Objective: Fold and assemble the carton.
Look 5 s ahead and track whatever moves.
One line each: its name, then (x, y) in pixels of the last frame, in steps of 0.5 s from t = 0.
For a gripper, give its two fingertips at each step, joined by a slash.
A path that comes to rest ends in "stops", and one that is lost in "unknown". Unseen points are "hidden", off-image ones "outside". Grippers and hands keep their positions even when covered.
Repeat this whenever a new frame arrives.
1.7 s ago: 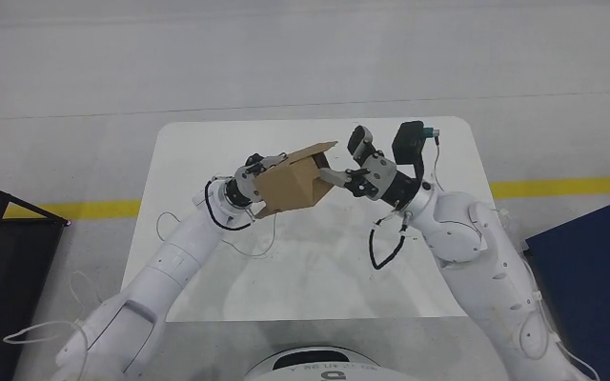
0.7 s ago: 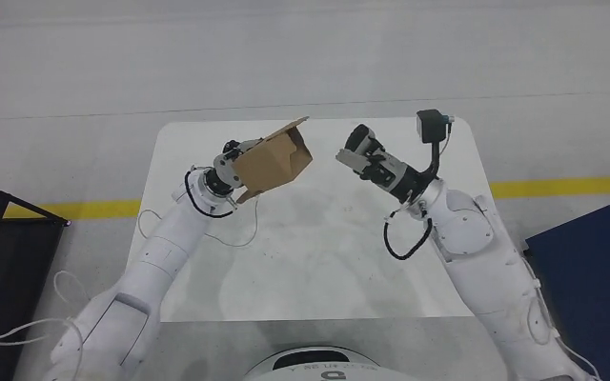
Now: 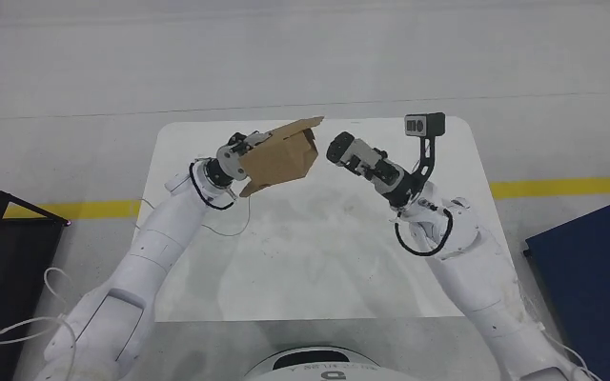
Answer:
brown cardboard carton: (280, 157) (289, 154) (297, 151) (304, 149) (303, 149) (304, 149) (303, 148) (303, 145) (304, 142) (307, 142) (305, 148)
robot's left gripper: (274, 136)/(274, 135) (300, 128)/(299, 127) (298, 126)/(298, 125) (301, 128)/(300, 128) stops
robot's right gripper: (356, 145)/(329, 140) (433, 91)/(350, 117) (412, 90)/(335, 117) (389, 93)/(323, 123) (347, 105)/(324, 121) (351, 108)/(335, 125) (339, 118)/(332, 130) (341, 129)/(341, 129) (365, 92)/(341, 131) (393, 71)/(348, 114) (377, 81)/(333, 125)

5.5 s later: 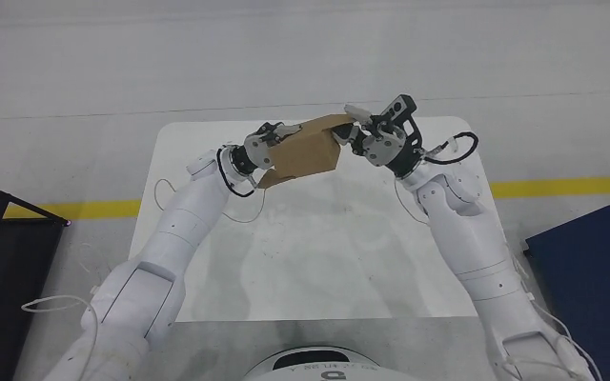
brown cardboard carton: (304, 150) (301, 150) (314, 153) (315, 155) (316, 161) (316, 169) (318, 174) (323, 175) (321, 182) (318, 181) (315, 176)
robot's left gripper: (304, 129)/(304, 128) (303, 130)/(303, 129) (310, 135)/(309, 134) (311, 138)/(311, 138) (314, 142)/(314, 142) (314, 143)/(314, 142) (317, 150)/(317, 149) (316, 147)/(316, 146) (318, 161)/(318, 160) (321, 159)/(321, 159) (320, 153)/(319, 153)
robot's right gripper: (347, 102)/(330, 124) (344, 130)/(339, 147) (342, 135)/(343, 160) (343, 138)/(343, 163) (343, 148)/(343, 175) (355, 133)/(351, 177) (378, 135)/(359, 184) (383, 132)/(364, 181) (386, 126)/(370, 169) (365, 155)/(368, 183) (356, 159)/(362, 184)

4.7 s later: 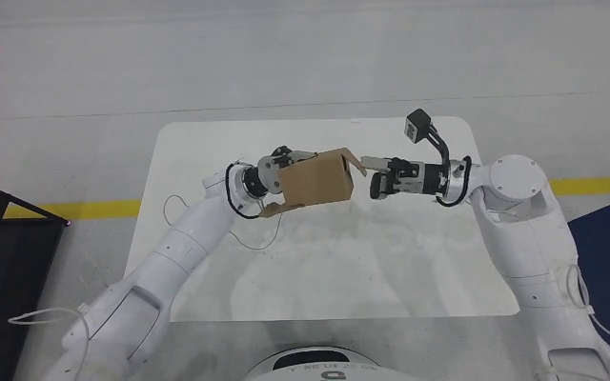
brown cardboard carton: (316, 179) (315, 173) (313, 170) (312, 169) (312, 168) (314, 171) (314, 167) (313, 163) (313, 162) (312, 155) (312, 155)
robot's left gripper: (319, 156)/(319, 155) (319, 149)/(319, 149) (320, 147)/(320, 146) (315, 142)/(315, 141) (319, 143)/(319, 143) (316, 148)/(315, 147) (320, 142)/(320, 141) (318, 140)/(318, 139) (316, 139)/(316, 138) (314, 132)/(314, 131) (314, 131)/(314, 130)
robot's right gripper: (362, 160)/(366, 185) (349, 161)/(357, 185) (337, 162)/(348, 186) (371, 145)/(368, 173) (377, 141)/(370, 171) (362, 144)/(362, 170) (341, 158)/(351, 178) (335, 155)/(347, 175) (384, 136)/(377, 162) (403, 129)/(385, 157) (403, 129)/(385, 157)

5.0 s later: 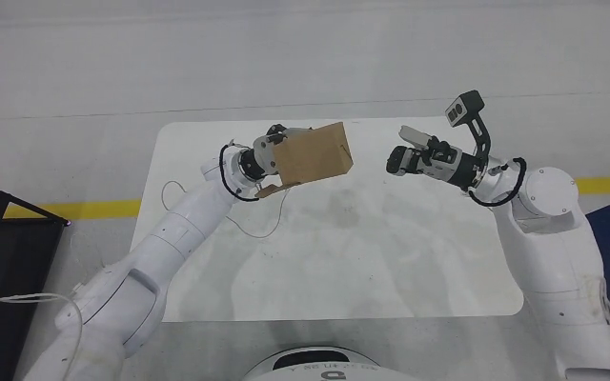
brown cardboard carton: (312, 155) (312, 155) (295, 169) (287, 173) (278, 168) (281, 158) (291, 185) (287, 191) stops
robot's left gripper: (314, 131)/(314, 130) (314, 131)/(314, 130) (287, 141)/(287, 140) (283, 148)/(282, 147) (277, 147)/(276, 147) (304, 154)/(304, 154) (294, 180)/(319, 172) (285, 179)/(296, 160) (244, 208)/(236, 185) (224, 198)/(197, 182) (224, 198)/(197, 182)
robot's right gripper: (403, 129)/(385, 157) (403, 129)/(385, 157) (403, 129)/(385, 157) (403, 129)/(385, 157) (403, 129)/(385, 157) (403, 129)/(385, 157) (403, 129)/(385, 157) (403, 129)/(385, 157) (346, 161)/(356, 168) (324, 176)/(342, 175) (284, 216)/(309, 164)

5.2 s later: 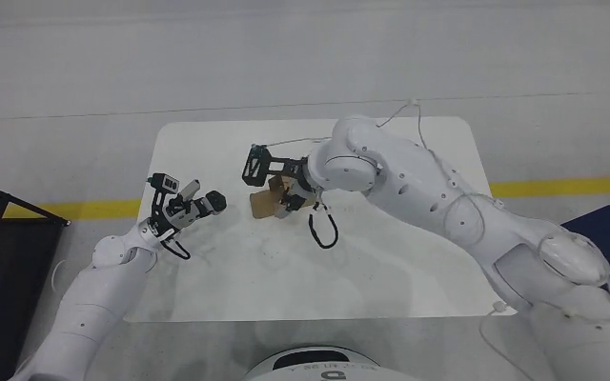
brown cardboard carton: (287, 191) (287, 191) (287, 191) (284, 186) (281, 181) (287, 190) (295, 200) (298, 203) (294, 199) (297, 206) (297, 207)
robot's left gripper: (224, 198)/(197, 182) (224, 198)/(197, 182) (224, 198)/(197, 182) (224, 198)/(197, 182) (224, 198)/(197, 182) (226, 194)/(201, 178) (249, 185)/(253, 172) (261, 184)/(266, 179) (264, 172)/(264, 172) (265, 177)/(283, 176) (238, 180)/(246, 177)
robot's right gripper: (277, 220)/(292, 165) (267, 229)/(270, 189) (270, 221)/(273, 194) (277, 200)/(277, 199) (260, 182)/(260, 182) (271, 182)/(271, 181) (282, 196)/(282, 196) (283, 197)/(283, 197) (282, 206)/(291, 177) (302, 216)/(325, 167) (306, 193)/(336, 164)

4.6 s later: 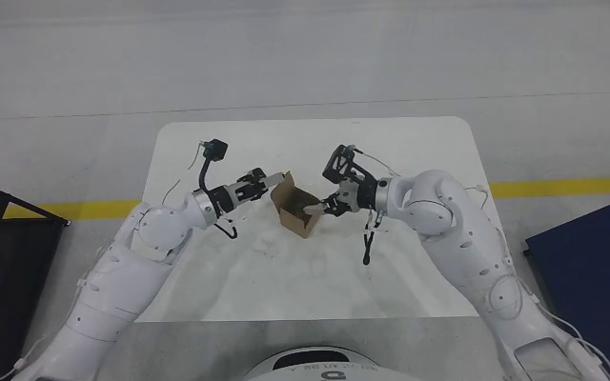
brown cardboard carton: (297, 207) (297, 207) (297, 207) (297, 207) (303, 194) (306, 188) (299, 203) (299, 203) (299, 203) (303, 204) (306, 206)
robot's left gripper: (265, 177)/(285, 177) (229, 182)/(235, 178) (226, 193)/(230, 190) (230, 191)/(235, 187) (229, 190)/(234, 186) (226, 189)/(233, 186) (231, 192)/(243, 190) (252, 206)/(273, 199) (252, 197)/(279, 190) (275, 197)/(290, 194) (283, 202)/(298, 200)
robot's right gripper: (304, 213)/(329, 168) (304, 196)/(334, 167) (305, 186)/(322, 173) (297, 201)/(316, 185) (305, 196)/(311, 192) (318, 187)/(322, 187) (314, 196)/(329, 196) (320, 193)/(324, 195) (320, 197)/(326, 201) (324, 209)/(323, 215) (317, 213)/(317, 219)

